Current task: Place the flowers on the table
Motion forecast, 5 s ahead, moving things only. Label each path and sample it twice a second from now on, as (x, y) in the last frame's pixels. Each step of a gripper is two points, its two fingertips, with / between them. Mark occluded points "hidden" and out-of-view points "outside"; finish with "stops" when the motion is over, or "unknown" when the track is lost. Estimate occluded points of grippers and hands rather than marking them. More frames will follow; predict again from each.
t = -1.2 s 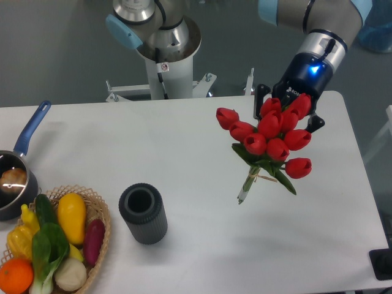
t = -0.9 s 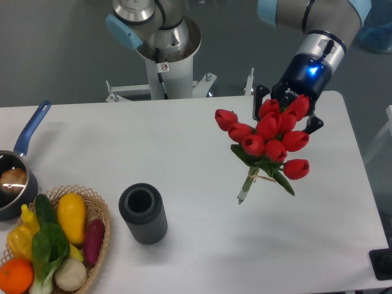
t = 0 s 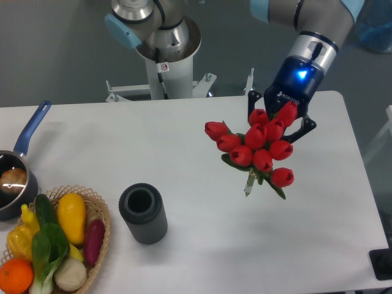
red tulip bouquet: (255, 149) (249, 149) (250, 147) (245, 151) (240, 156) (236, 159) (232, 162) (229, 163) (224, 170) (223, 191) (224, 191)
gripper: (265, 158)/(249, 150) (265, 155)/(249, 148) (268, 149)/(251, 143) (264, 147)/(249, 141) (259, 147)/(245, 142) (258, 147)/(243, 142) (253, 151)/(239, 145) (250, 150)/(237, 145) (246, 150)/(234, 144) (242, 149)/(230, 143) (249, 154)/(223, 140)

